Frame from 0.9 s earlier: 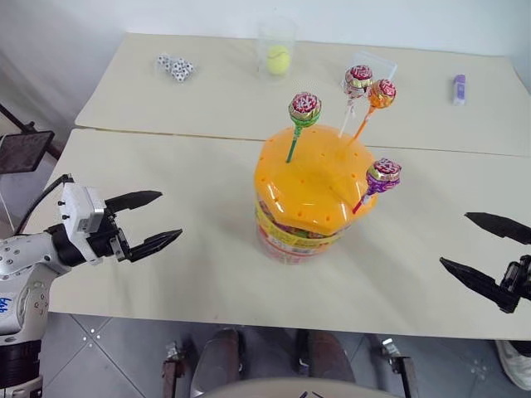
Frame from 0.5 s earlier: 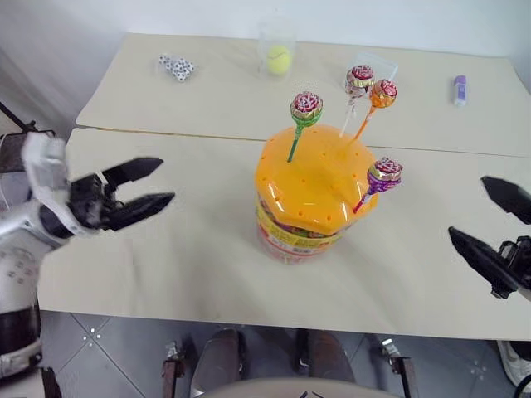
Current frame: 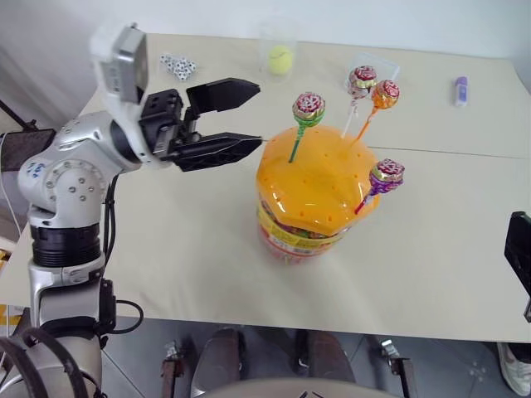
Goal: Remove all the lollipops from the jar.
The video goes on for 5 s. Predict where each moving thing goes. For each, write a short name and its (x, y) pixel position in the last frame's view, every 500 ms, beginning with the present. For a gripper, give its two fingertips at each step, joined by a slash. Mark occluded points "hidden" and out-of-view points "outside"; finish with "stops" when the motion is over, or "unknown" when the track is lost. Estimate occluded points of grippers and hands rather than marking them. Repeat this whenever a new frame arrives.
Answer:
green lollipop: (304, 120) (308, 119) (207, 148) (144, 194) (160, 238) (166, 267) stops
purple lollipop: (379, 182) (379, 182) (379, 182) (379, 182) (379, 182) (379, 182) (379, 182) (377, 180) (439, 163) (458, 211) (449, 259)
left gripper: (261, 88)/(263, 140) (301, 121)/(305, 144) (209, 153)/(211, 164) (148, 203)/(148, 206) (140, 217)/(150, 229) (153, 152)/(158, 188) (175, 177)/(177, 218) (184, 186)/(184, 228) (192, 176)/(192, 224) (202, 173)/(203, 229) (180, 149)/(185, 198)
right gripper: (529, 172)/(514, 213) (529, 203)/(516, 245) (503, 191)/(484, 265) (456, 206)/(440, 293) (453, 212)/(439, 282) (503, 170)/(483, 222) (409, 172)/(395, 225) (348, 187)/(344, 207) (412, 175)/(410, 180) (454, 213)/(448, 220) (444, 159)/(431, 184)

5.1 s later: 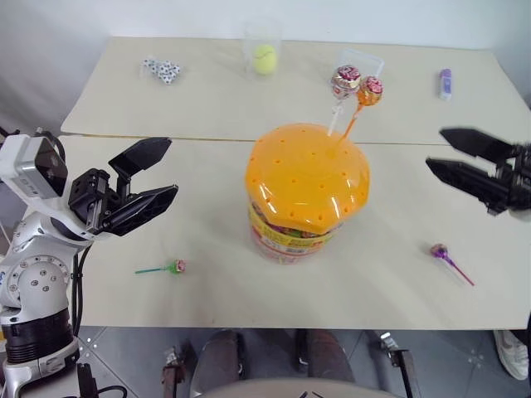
orange lollipop: (373, 104) (368, 101) (368, 103) (479, 111) (476, 205) (474, 235) (474, 240) stops
pink and white lollipop: (354, 91) (354, 91) (348, 91) (364, 98) (353, 97) (346, 96) (353, 97) (393, 115) (493, 162) (478, 218) (446, 240)
left gripper: (172, 140)/(178, 187) (175, 146)/(182, 188) (178, 141)/(185, 184) (209, 147)/(213, 204) (197, 147)/(198, 200) (173, 132)/(175, 176) (170, 139)/(172, 176) (186, 142)/(187, 187) (209, 153)/(206, 212) (219, 162)/(215, 223) (192, 162)/(203, 205)
right gripper: (439, 131)/(426, 161) (377, 82)/(358, 112) (348, 114)/(344, 122) (460, 124)/(458, 128) (460, 158)/(453, 178) (450, 119)/(434, 161) (365, 95)/(355, 136) (363, 130)/(358, 149) (469, 179)/(466, 185) (480, 224)/(473, 230) (447, 177)/(428, 212)

